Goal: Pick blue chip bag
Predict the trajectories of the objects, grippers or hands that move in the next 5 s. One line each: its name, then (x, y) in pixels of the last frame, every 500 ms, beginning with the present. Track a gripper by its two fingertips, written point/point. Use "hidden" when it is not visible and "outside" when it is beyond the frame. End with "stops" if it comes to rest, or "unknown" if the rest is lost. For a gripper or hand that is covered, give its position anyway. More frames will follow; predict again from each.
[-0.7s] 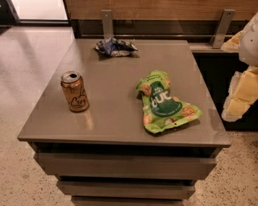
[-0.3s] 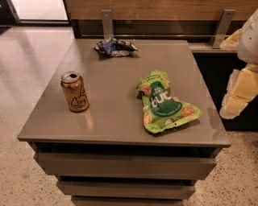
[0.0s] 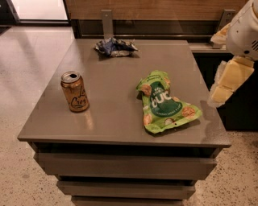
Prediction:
robot gripper: (213, 104)/(211, 40) (202, 97)/(205, 37) (192, 86)/(198, 29) (181, 73)/(190, 21) (168, 61)/(179, 14) (164, 59)/(175, 13) (157, 56)/(167, 11) (145, 55)/(154, 12) (133, 54)/(140, 13) (132, 54)/(139, 13) (128, 55)/(137, 15)

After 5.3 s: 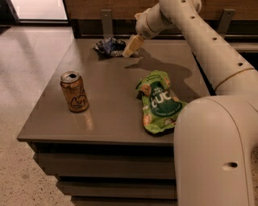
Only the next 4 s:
blue chip bag: (116, 47) (116, 47) (116, 47) (115, 47) (114, 46) (114, 44) (114, 44) (112, 40) (111, 33)
robot gripper: (125, 56)/(135, 17) (122, 57)/(133, 19) (119, 58)/(132, 21) (117, 57)/(129, 25) (115, 54)/(125, 33) (115, 50)/(122, 38) (118, 45)/(121, 40) (118, 40)/(120, 36) (119, 33)/(121, 28)

